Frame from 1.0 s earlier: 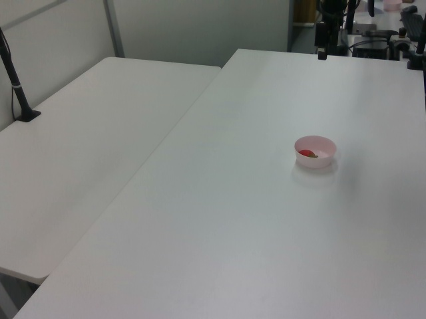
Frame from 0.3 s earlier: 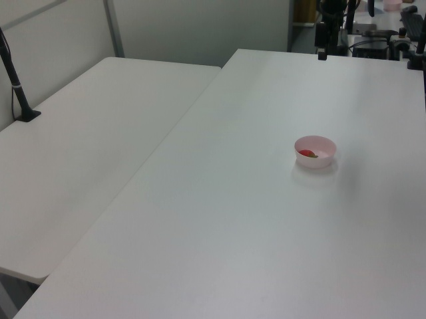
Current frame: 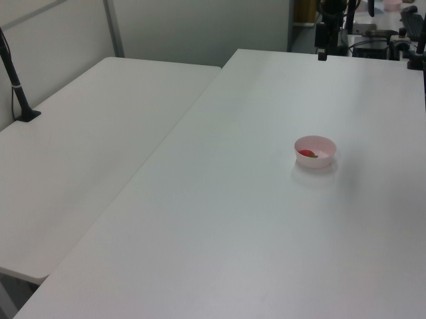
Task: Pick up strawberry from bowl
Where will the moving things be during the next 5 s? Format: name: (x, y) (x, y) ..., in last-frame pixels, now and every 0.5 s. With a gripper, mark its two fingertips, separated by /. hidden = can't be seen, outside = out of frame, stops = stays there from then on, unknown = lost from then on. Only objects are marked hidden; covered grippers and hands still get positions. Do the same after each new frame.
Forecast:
red strawberry: (308, 155) (308, 155) (308, 155) (308, 155) (308, 155) (308, 155) (308, 155) (308, 155) (307, 155) (307, 153) (308, 141)
gripper: (333, 47)/(322, 60) (332, 48)/(322, 61) (332, 49)/(322, 62) (332, 50)/(322, 63) (332, 60)/(320, 72) (333, 89)/(320, 102) (329, 122)/(313, 134) (319, 139)/(302, 149) (317, 149)/(301, 159) (314, 154)/(303, 161) (316, 143)/(307, 149)

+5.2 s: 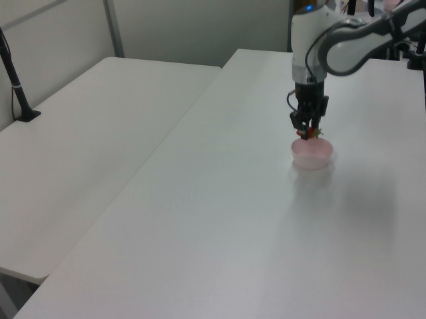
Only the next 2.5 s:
red strawberry: (309, 133) (295, 107) (277, 123) (277, 127) stops
gripper: (314, 133)/(305, 139) (299, 106)/(293, 112) (282, 117)/(277, 124) (281, 117)/(275, 127) (290, 90)/(283, 102) (312, 54)/(304, 68)

